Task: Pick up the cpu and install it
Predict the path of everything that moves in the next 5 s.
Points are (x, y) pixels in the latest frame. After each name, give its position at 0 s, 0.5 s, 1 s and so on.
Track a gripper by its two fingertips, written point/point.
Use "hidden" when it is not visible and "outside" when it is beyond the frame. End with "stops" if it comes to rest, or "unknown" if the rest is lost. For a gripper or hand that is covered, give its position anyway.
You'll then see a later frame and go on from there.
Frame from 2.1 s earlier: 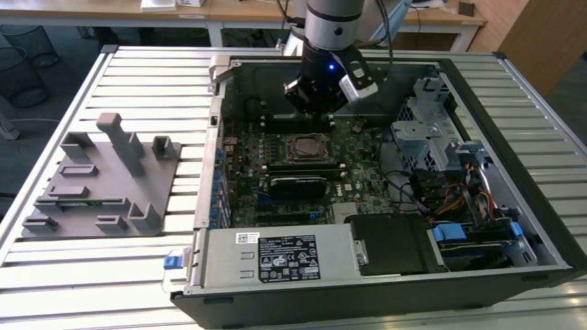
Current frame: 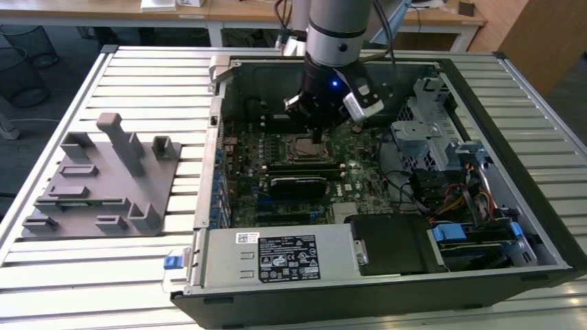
gripper: (314, 146)/(314, 146) (315, 149)/(314, 149) (314, 150)/(313, 150) (312, 153)/(312, 153) (307, 155)/(307, 155) (305, 157)/(305, 157) (304, 160)/(303, 160) (300, 161)/(300, 161) (299, 160)/(299, 160) (298, 164)/(298, 164) (296, 165)/(296, 165)

